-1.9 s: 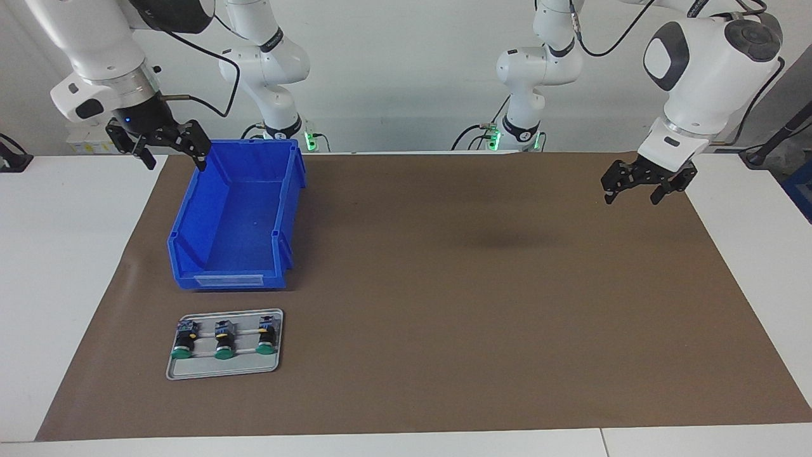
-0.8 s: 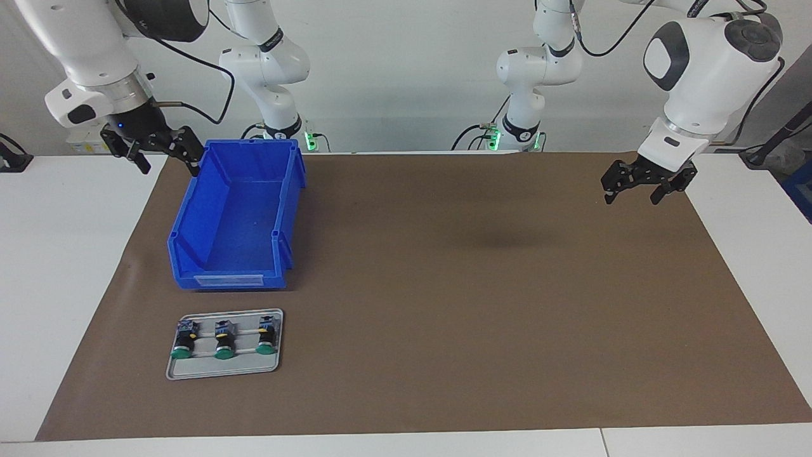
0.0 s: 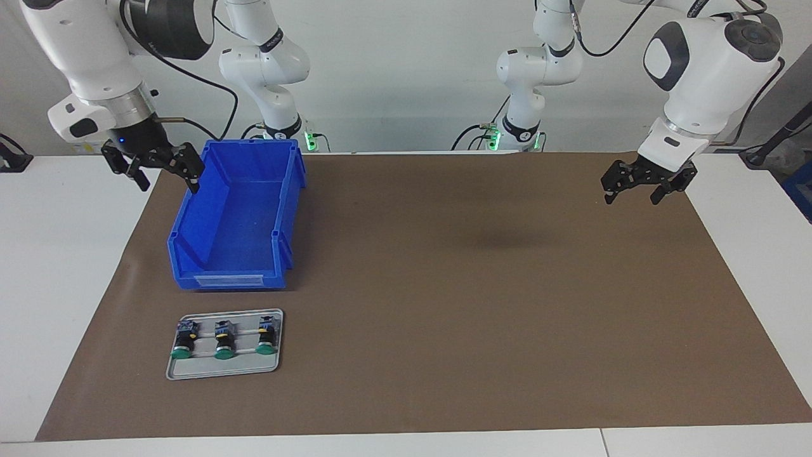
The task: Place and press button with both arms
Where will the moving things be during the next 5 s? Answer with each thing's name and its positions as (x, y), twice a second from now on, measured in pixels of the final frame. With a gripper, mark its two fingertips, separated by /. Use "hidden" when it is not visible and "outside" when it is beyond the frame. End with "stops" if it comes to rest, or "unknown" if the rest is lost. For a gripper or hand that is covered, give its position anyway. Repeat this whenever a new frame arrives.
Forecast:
green-capped push button: (225, 340) (225, 340) (223, 341) (222, 341) (216, 344) (206, 337) (267, 312) (355, 280) (425, 269) (449, 267) (459, 265)
robot's right gripper: (148, 189)/(194, 191) (160, 294)/(205, 297) (196, 334)/(237, 333) (205, 335)/(237, 334) (212, 338)/(225, 338) (206, 329)/(215, 337) (266, 301)/(268, 313) (368, 272)/(370, 283) (436, 262)/(438, 272) (465, 260)/(465, 269) (464, 262)/(465, 271)

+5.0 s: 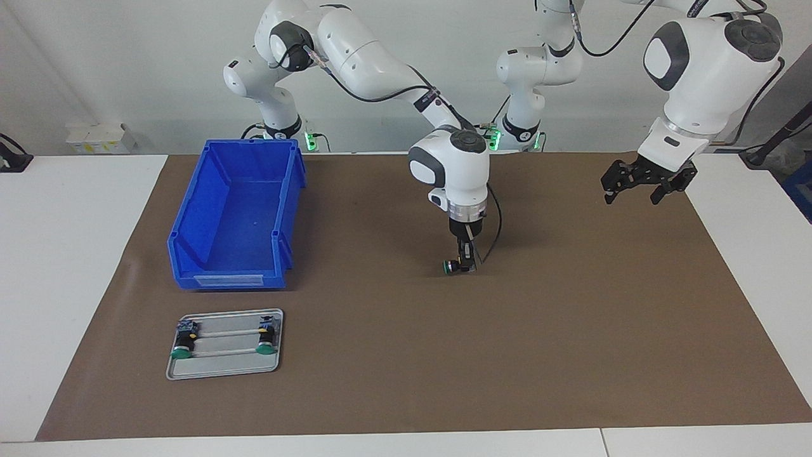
robot's left gripper: (611, 200)/(654, 199) (611, 200)/(654, 199) (611, 200)/(654, 199) (611, 200)/(654, 199) (609, 200)/(652, 200) (579, 206)/(624, 211) (518, 209)/(555, 229) (476, 222)/(499, 248) (455, 236)/(473, 262) (449, 242)/(465, 269) (447, 245)/(462, 271)
robot's right gripper: (464, 262)/(465, 271) (468, 254)/(470, 270) (460, 242)/(471, 265) (380, 240)/(400, 264) (293, 229)/(323, 250) (229, 226)/(263, 241) (191, 220)/(226, 232) (171, 210)/(209, 217) (153, 192)/(196, 195) (143, 171)/(192, 173) (145, 161)/(194, 164)

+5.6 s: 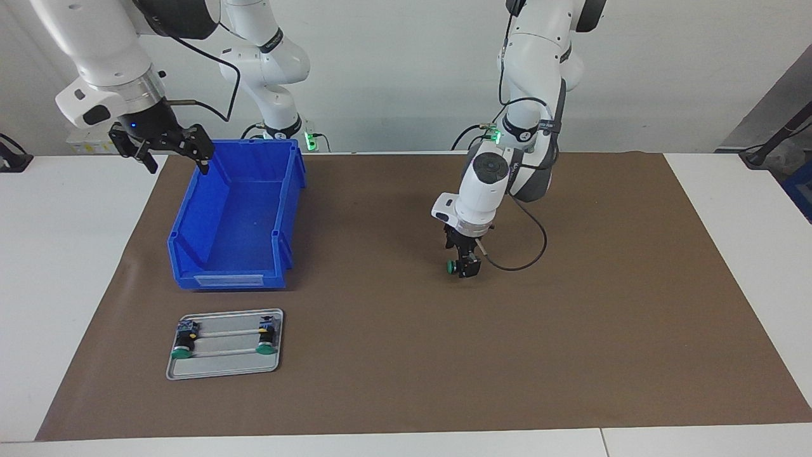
green-capped push button: (463, 265) (463, 265) (463, 265) (462, 262) (468, 265) (482, 269) (519, 261) (557, 253) (582, 245) (552, 238) (528, 238)
robot's left gripper: (449, 248)/(462, 275) (445, 251)/(458, 277) (446, 253)/(456, 275) (449, 261)/(454, 272) (453, 265)/(458, 276) (465, 271)/(472, 283) (497, 267)/(505, 280) (554, 250)/(561, 265) (571, 235)/(577, 250) (546, 224)/(551, 238) (509, 231)/(515, 245)

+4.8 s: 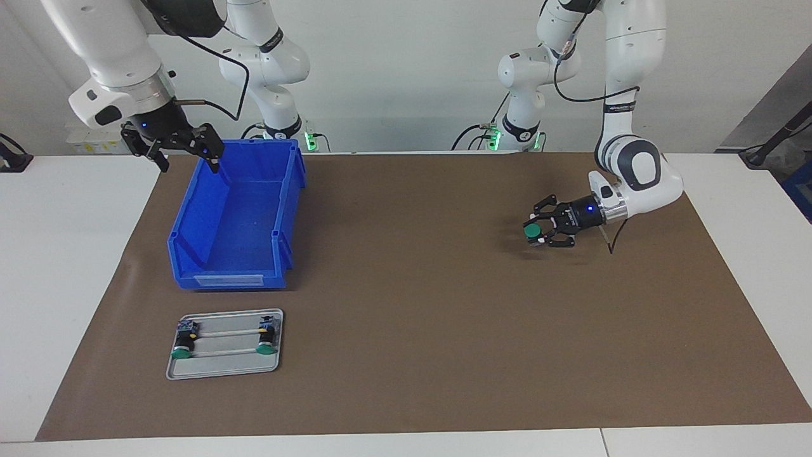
green-capped push button: (534, 234) (519, 244) (503, 254) (489, 262) (483, 253) stops
robot's left gripper: (524, 227)/(529, 241) (504, 239)/(511, 253) (490, 257)/(498, 270) (479, 253)/(487, 266) (472, 242)/(480, 254) (471, 239)/(478, 251) (471, 238)/(479, 251) (471, 234)/(485, 256) (473, 234)/(488, 257) (481, 236)/(497, 259) (496, 236)/(513, 259)

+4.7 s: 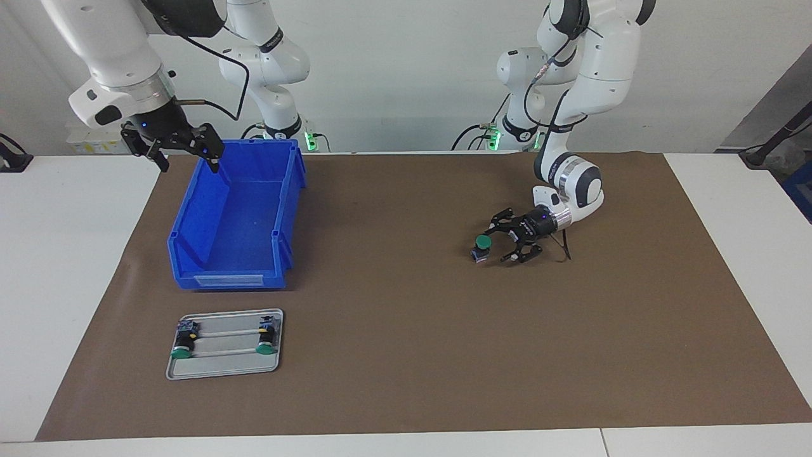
robot's left gripper: (486, 236)/(503, 259) (502, 234)/(520, 258) (524, 226)/(539, 257) (533, 225)/(546, 258) (526, 222)/(548, 251) (491, 219)/(525, 237) (480, 225)/(497, 229) (487, 228)/(488, 228) (486, 236)/(487, 236) stops

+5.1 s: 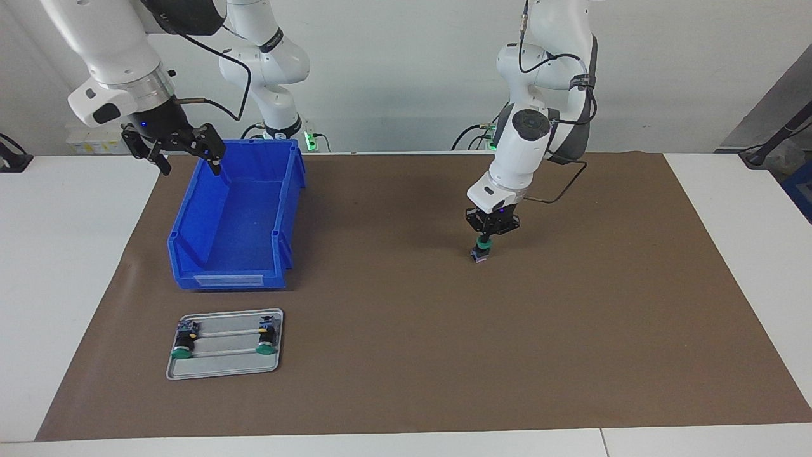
robot's left gripper: (483, 240)/(484, 240) (539, 234)/(539, 234) (609, 218)/(609, 218) (627, 189)/(630, 189) (614, 178)/(653, 182) (609, 185)/(652, 189) (617, 184)/(660, 186) (636, 179)/(679, 181) (622, 180)/(666, 184) (612, 187)/(655, 192) (607, 191)/(650, 195)
robot's right gripper: (169, 172)/(216, 172) (170, 172)/(217, 172) (167, 169)/(214, 170) (197, 169)/(244, 170) (325, 197)/(367, 199) (422, 232)/(460, 231) (460, 237)/(494, 235) (466, 244)/(499, 240) (469, 248)/(496, 244) (475, 249)/(490, 246) (467, 252)/(483, 250)

